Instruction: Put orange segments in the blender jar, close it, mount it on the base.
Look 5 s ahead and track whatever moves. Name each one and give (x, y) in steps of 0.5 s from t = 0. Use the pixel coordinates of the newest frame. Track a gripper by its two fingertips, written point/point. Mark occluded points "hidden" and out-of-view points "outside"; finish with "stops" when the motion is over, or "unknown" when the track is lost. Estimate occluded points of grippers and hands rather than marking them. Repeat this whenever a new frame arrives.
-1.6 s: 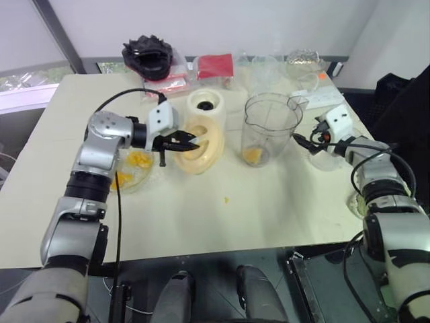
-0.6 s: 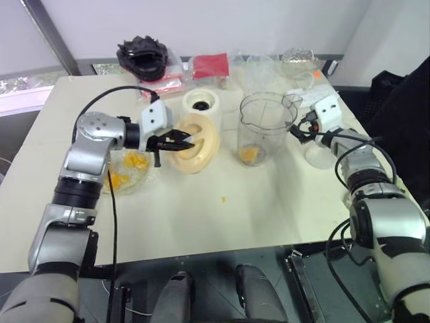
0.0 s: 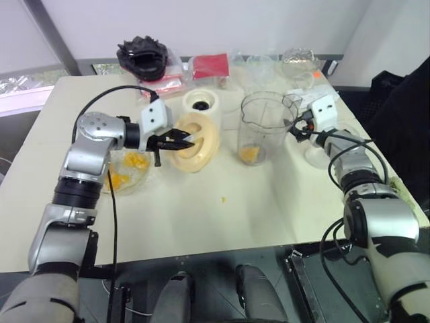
yellow blender lid: (194, 143) (197, 143) (199, 144) (202, 145) (202, 145) (204, 144) (204, 144) (203, 143) (202, 134) (198, 111) (205, 107)
clear blender jar: (265, 127) (264, 127) (263, 128) (263, 129) (265, 131) (269, 132) (269, 132) (269, 132) (260, 136) (237, 146) (223, 153)
orange segments: (249, 155) (249, 155) (248, 156) (248, 156) (247, 157) (251, 157) (251, 157) (251, 157) (243, 162) (224, 172) (213, 179)
left gripper: (191, 135)/(195, 144) (194, 136)/(197, 145) (196, 137)/(199, 146) (199, 138)/(203, 147) (200, 138)/(204, 147) (201, 137)/(204, 146) (201, 137)/(204, 146) (200, 136)/(204, 146) (198, 126)/(202, 136) (195, 101)/(198, 114) (202, 96)/(205, 110)
right gripper: (284, 120)/(288, 118) (283, 128)/(287, 125) (281, 135)/(286, 132) (280, 142)/(286, 139) (284, 148)/(290, 146) (296, 145)/(308, 141) (293, 138)/(316, 129) (291, 135)/(305, 128) (281, 136)/(285, 132) (261, 142)/(265, 139) (248, 148)/(254, 144)

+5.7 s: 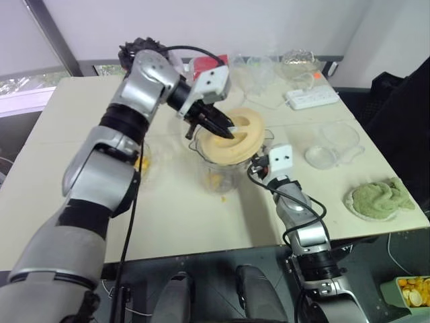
yellow blender lid: (232, 136) (230, 139) (226, 143) (225, 142) (224, 140) (222, 140) (219, 140) (221, 143) stops
left gripper: (234, 126)/(234, 138) (233, 130)/(231, 141) (231, 135)/(227, 146) (229, 133)/(227, 144) (228, 130)/(227, 141) (225, 130)/(224, 141) (221, 131)/(221, 142) (222, 133)/(224, 144) (224, 136)/(226, 146) (221, 134)/(229, 151) (223, 112)/(241, 129)

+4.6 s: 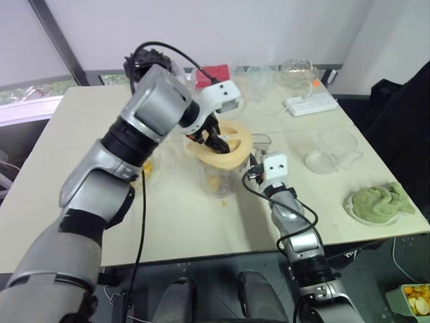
yellow blender lid: (222, 143) (222, 146) (223, 145) (224, 144) (227, 89) (230, 33) (221, 1) (209, 6) (198, 11) (190, 13) (187, 15)
clear blender jar: (222, 161) (222, 161) (222, 160) (223, 159) (226, 112) (229, 65) (223, 41) (212, 50) (202, 58) (195, 62) (193, 63)
orange segments: (214, 182) (214, 182) (214, 182) (214, 182) (216, 139) (219, 96) (215, 73) (205, 80) (195, 87) (188, 90) (186, 91)
left gripper: (220, 133)/(229, 152) (224, 106)/(244, 123) (182, 92)/(204, 109) (142, 105)/(165, 119) (157, 122)/(180, 137) (172, 139)/(195, 155) (178, 149)/(202, 165) (172, 151)/(197, 167) (165, 153)/(192, 168) (161, 155)/(189, 170) (161, 157)/(189, 172)
right gripper: (250, 153)/(255, 151) (251, 155)/(256, 152) (251, 154)/(257, 152) (253, 153)/(259, 151) (261, 99)/(266, 97) (268, 45)/(273, 43) (259, 21)/(264, 18) (246, 32)/(251, 29) (233, 44)/(238, 41) (225, 49)/(231, 47) (223, 51)/(228, 49)

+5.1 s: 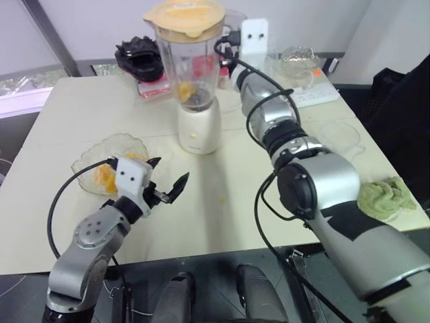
yellow blender lid: (187, 15) (194, 13) (193, 14) (191, 14) (190, 14) (193, 14) (196, 13) (199, 11) (212, 2) (244, 47) (239, 106)
clear blender jar: (192, 63) (198, 62) (196, 62) (195, 63) (195, 63) (197, 62) (199, 62) (201, 61) (211, 42) (241, 88) (239, 134)
orange segments: (185, 91) (191, 88) (188, 88) (186, 89) (188, 89) (189, 89) (192, 88) (193, 87) (201, 71) (228, 119) (228, 157)
left gripper: (161, 157)/(189, 172) (165, 157)/(193, 173) (164, 161)/(192, 175) (163, 162)/(191, 177) (164, 163)/(192, 178) (166, 164)/(195, 178) (168, 163)/(196, 178) (169, 161)/(198, 177) (154, 140)/(182, 156) (142, 125)/(169, 142) (143, 119)/(169, 138)
right gripper: (222, 52)/(228, 49) (229, 51)/(234, 48) (228, 54)/(233, 51) (227, 56)/(232, 53) (228, 55)/(233, 52) (229, 56)/(235, 53) (231, 55)/(237, 52) (233, 53)/(239, 50) (249, 31)/(254, 29) (279, 77)/(285, 75) (270, 123)/(277, 121)

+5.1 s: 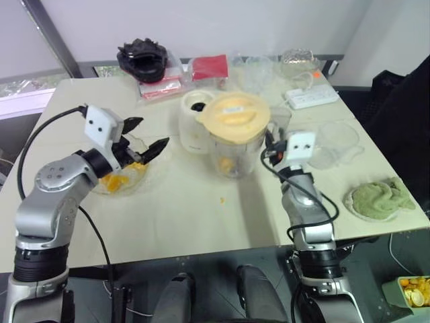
yellow blender lid: (236, 117) (240, 119) (248, 119) (252, 129) (254, 129) (251, 129) (227, 84) (202, 40) (183, 18) (186, 23) (190, 29)
clear blender jar: (236, 142) (240, 144) (247, 142) (250, 147) (252, 147) (251, 146) (230, 112) (209, 78) (192, 62) (194, 66) (196, 69)
orange segments: (226, 164) (230, 166) (234, 163) (234, 166) (236, 167) (240, 167) (221, 136) (201, 104) (186, 89) (188, 93) (190, 97)
left gripper: (144, 118)/(169, 137) (146, 122)/(172, 141) (150, 124)/(176, 143) (155, 126)/(181, 146) (161, 128)/(185, 148) (165, 129)/(189, 149) (161, 132)/(186, 151) (158, 134)/(184, 153) stops
right gripper: (267, 131)/(273, 129) (269, 133)/(275, 131) (275, 135)/(284, 133) (278, 144)/(291, 143) (279, 147)/(294, 146) (282, 144)/(293, 143) (263, 108)/(272, 107) (244, 72)/(251, 70) (226, 52)/(231, 49) (226, 57)/(232, 54) (227, 62)/(232, 59)

